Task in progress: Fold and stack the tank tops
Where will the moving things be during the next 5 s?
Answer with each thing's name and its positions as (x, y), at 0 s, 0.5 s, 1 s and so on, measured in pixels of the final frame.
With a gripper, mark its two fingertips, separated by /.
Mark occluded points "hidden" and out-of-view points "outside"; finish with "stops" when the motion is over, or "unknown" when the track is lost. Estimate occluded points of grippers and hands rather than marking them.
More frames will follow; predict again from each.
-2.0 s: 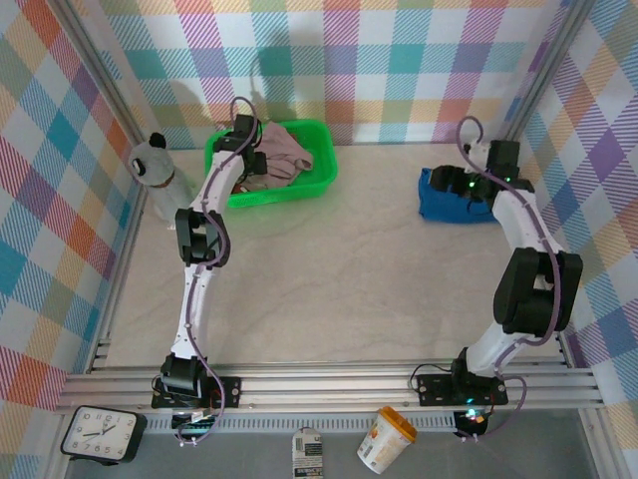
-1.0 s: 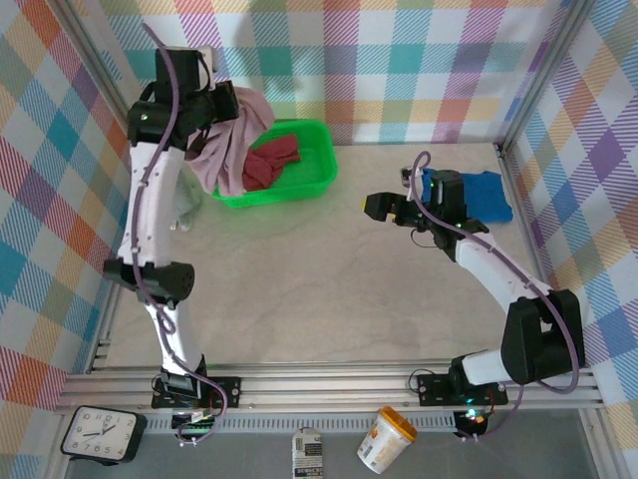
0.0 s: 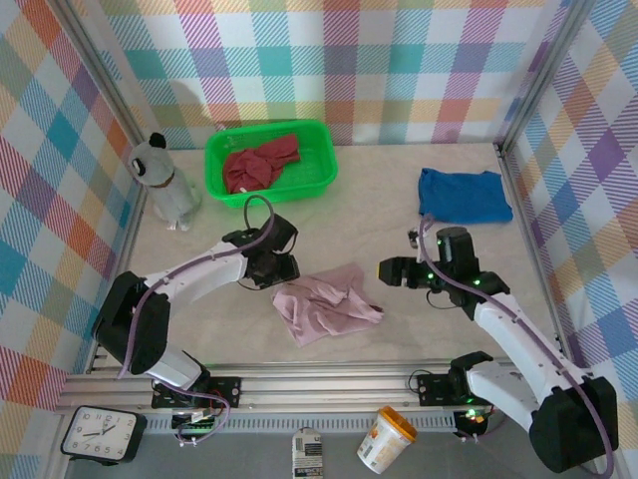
pink tank top: (325, 304) (325, 304) (325, 304) (327, 299) (326, 286) (301, 266) (276, 247) (296, 251) (326, 260) (345, 265) (345, 265)
robot's left gripper: (275, 279)/(291, 274) (302, 270)/(326, 276) (325, 287)/(340, 293) (330, 290)/(330, 290) (317, 222)/(317, 222) (241, 155)/(241, 155) (159, 140)/(160, 141) (296, 150)/(296, 150) (336, 169)/(352, 178) (309, 246)/(330, 254) (254, 271)/(275, 275)
robot's right gripper: (377, 269)/(394, 269) (369, 308)/(384, 308) (369, 310)/(374, 309) (372, 302)/(373, 302) (375, 244)/(376, 244) (366, 180)/(366, 178) (351, 194)/(352, 192) (386, 199)/(387, 198) (430, 223)/(431, 223) (434, 228)/(435, 228) (410, 241)/(424, 243)

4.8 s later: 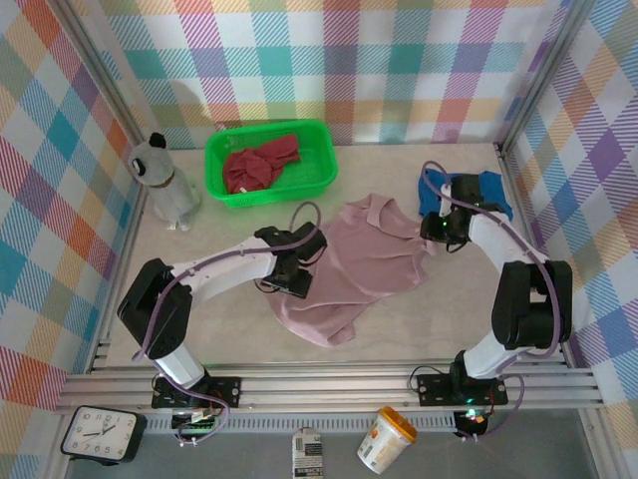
pink tank top: (345, 265) (345, 265) (345, 265) (343, 265) (339, 262) (330, 246) (309, 215) (309, 198) (325, 197) (339, 197) (323, 239)
robot's left gripper: (277, 282)/(298, 289) (244, 259)/(259, 260) (251, 252)/(263, 253) (256, 251)/(257, 251) (257, 251)/(257, 251) (253, 245)/(253, 245) (208, 164)/(208, 164) (169, 129)/(169, 129) (227, 83)/(228, 83) (244, 172)/(244, 172) (226, 249)/(227, 249)
robot's right gripper: (424, 232)/(435, 234) (369, 273)/(383, 272) (353, 322)/(366, 315) (343, 337)/(354, 329) (338, 337)/(347, 330) (352, 305)/(353, 304) (399, 181)/(400, 180) (414, 116)/(416, 116) (453, 69)/(454, 68) (414, 207)/(415, 207) (383, 289)/(384, 288)

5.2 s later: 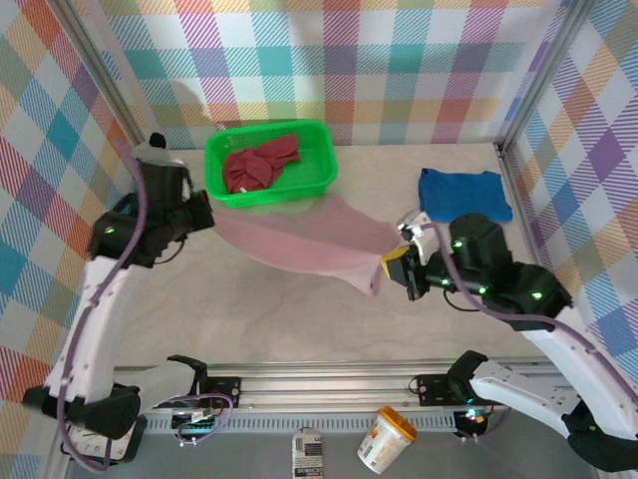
pink tank top: (315, 239) (291, 230) (371, 145) (354, 189) (314, 265) (290, 271) (280, 278) (280, 279) (282, 278) (289, 276) (304, 273)
robot's left gripper: (201, 208)/(202, 208) (202, 130)/(203, 130) (259, 69)/(259, 69) (254, 184)/(255, 184) (203, 242)/(203, 242) (180, 249)/(181, 249) (174, 247)/(176, 247) (159, 244)/(177, 245) (212, 276)/(230, 271) (225, 297)/(243, 292) (243, 288)/(261, 284)
robot's right gripper: (382, 261)/(383, 260) (404, 171)/(405, 171) (473, 94)/(474, 93) (403, 236)/(404, 235) (330, 332)/(331, 331) (273, 349)/(273, 348) (248, 367)/(248, 358) (281, 316)/(286, 301) (358, 250)/(374, 246) (362, 255)/(376, 254) (386, 244)/(401, 245)

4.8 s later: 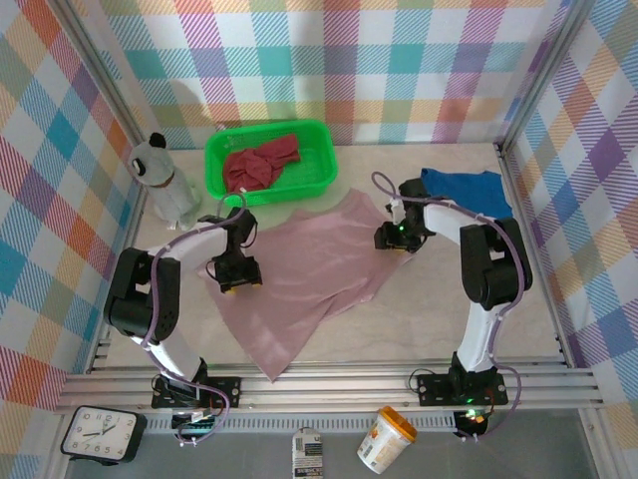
pink tank top: (299, 273) (312, 271) (312, 271) (312, 271) (312, 272) (313, 272) (315, 271) stops
robot's left gripper: (236, 290)/(254, 286) (269, 298)/(288, 297) (284, 351)/(304, 354) (279, 360)/(292, 363) (276, 360)/(281, 362) (275, 360)/(275, 360) (282, 364)/(282, 364) (274, 344)/(274, 344) (264, 334)/(265, 334) (252, 323)/(256, 324) (241, 308)/(257, 311)
robot's right gripper: (379, 246)/(393, 247) (387, 237)/(404, 238) (374, 293)/(389, 295) (371, 306)/(384, 308) (368, 296)/(381, 297) (379, 298)/(382, 298) (384, 302)/(387, 302) (373, 282)/(376, 282) (365, 271)/(368, 271) (356, 268)/(361, 269) (366, 255)/(378, 256)

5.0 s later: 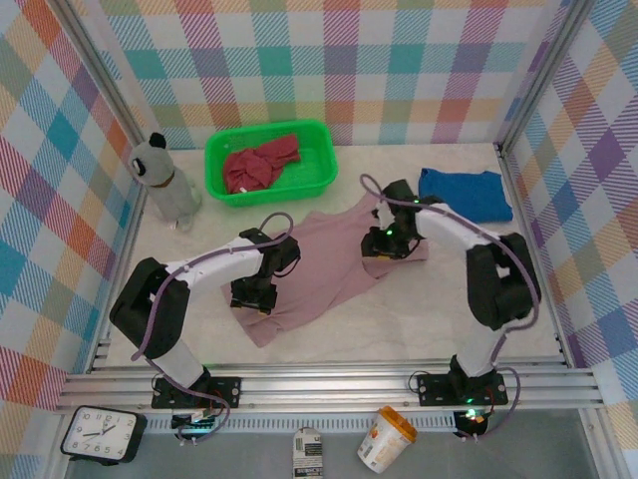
pink tank top: (315, 266) (315, 266) (315, 266) (315, 265) (317, 263) (320, 261) (320, 260) (319, 261) (318, 263) (319, 263) (330, 274)
robot's left gripper: (241, 308)/(257, 311) (273, 315)/(291, 317) (270, 320)/(287, 323) (262, 317)/(279, 321) (252, 316)/(268, 320) (251, 310)/(269, 314) (259, 330)/(274, 331) (260, 335)/(263, 336) (248, 343)/(255, 344) (271, 312)/(284, 312) (277, 325)/(291, 325)
robot's right gripper: (365, 255)/(377, 256) (417, 257)/(432, 261) (415, 250)/(422, 252) (409, 244)/(411, 245) (415, 244)/(417, 246) (419, 233)/(428, 240) (367, 260)/(380, 264) (355, 287)/(366, 288) (359, 289)/(371, 290) (349, 270)/(360, 270) (359, 288)/(371, 288)

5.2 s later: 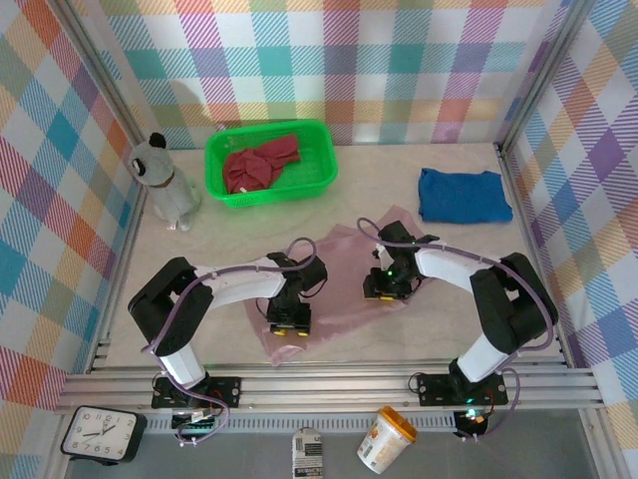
pink tank top: (337, 280) (347, 285) (347, 285) (347, 285) (347, 285) (347, 285) (347, 284) (347, 282) (346, 281) (347, 281) (350, 285)
robot's left gripper: (285, 333)/(301, 334) (265, 295)/(283, 294) (226, 276)/(242, 269) (235, 275)/(248, 269) (240, 274)/(245, 271) (242, 272)/(246, 270) (244, 268)/(244, 268) (241, 263)/(241, 263) (237, 257)/(237, 257) (244, 263)/(244, 263) (247, 281)/(248, 281)
robot's right gripper: (369, 296)/(381, 297) (361, 267)/(379, 266) (343, 226)/(357, 221) (340, 227)/(352, 219) (342, 230)/(351, 220) (344, 233)/(352, 223) (348, 230)/(350, 228) (348, 214)/(349, 213) (353, 217)/(353, 216) (360, 225)/(360, 225) (367, 236)/(368, 235)

